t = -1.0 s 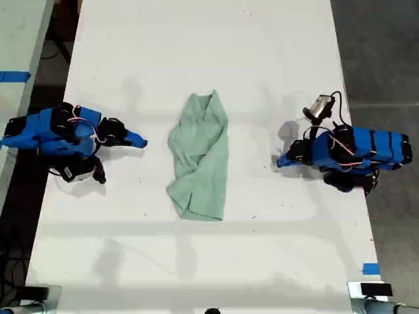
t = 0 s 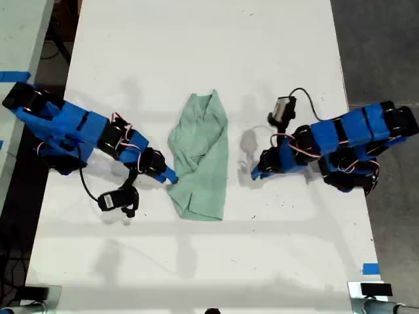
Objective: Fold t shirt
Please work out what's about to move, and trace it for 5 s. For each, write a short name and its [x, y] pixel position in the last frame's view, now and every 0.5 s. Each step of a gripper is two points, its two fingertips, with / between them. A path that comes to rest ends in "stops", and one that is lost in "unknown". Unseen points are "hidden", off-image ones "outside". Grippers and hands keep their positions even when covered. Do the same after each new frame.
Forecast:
green t-shirt: [200, 159] [199, 167] [199, 176] [199, 170] [199, 158] [200, 157] stops
robot's left gripper: [171, 180]/[175, 181] [179, 201]/[191, 203] [188, 209]/[188, 210] [183, 212]/[183, 212] [202, 124]/[210, 122] [179, 97]/[186, 93] [120, 111]/[120, 111] [150, 147]/[150, 147] [150, 143]/[150, 143] stops
robot's right gripper: [265, 175]/[261, 175] [227, 193]/[215, 194] [224, 201]/[223, 201] [214, 201]/[214, 201] [215, 136]/[203, 134] [250, 116]/[238, 110] [283, 146]/[282, 146] [283, 162]/[282, 161] stops

